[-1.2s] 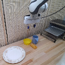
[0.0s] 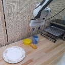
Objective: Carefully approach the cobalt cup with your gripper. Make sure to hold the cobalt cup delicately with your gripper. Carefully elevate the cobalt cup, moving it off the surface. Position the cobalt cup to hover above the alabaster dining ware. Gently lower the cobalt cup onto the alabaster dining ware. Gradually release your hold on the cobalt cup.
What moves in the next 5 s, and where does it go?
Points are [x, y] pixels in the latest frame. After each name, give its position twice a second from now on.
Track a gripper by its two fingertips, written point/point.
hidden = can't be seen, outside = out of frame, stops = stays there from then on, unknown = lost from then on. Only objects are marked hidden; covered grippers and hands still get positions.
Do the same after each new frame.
blue cup: [35, 40] [35, 40] [35, 40] [35, 39] [35, 39] [35, 38] [36, 33] [33, 31] [29, 30] [25, 29] [19, 36]
robot gripper: [33, 30]/[39, 29] [34, 33]/[40, 33] [35, 36]/[40, 36] [35, 39]/[40, 38] [34, 39]/[39, 39] [36, 39]/[38, 38] [38, 34]/[39, 33] [35, 32]/[36, 32] [32, 31]/[33, 31] [28, 30]/[29, 30] [22, 37]/[23, 37]

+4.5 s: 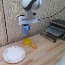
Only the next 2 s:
blue cup: [25, 29] [19, 36] [13, 44] [13, 48] [14, 50]
robot gripper: [28, 30]/[29, 30] [22, 37]/[23, 37] [16, 44]/[17, 44] [15, 48]/[17, 48] [16, 50]/[18, 50]

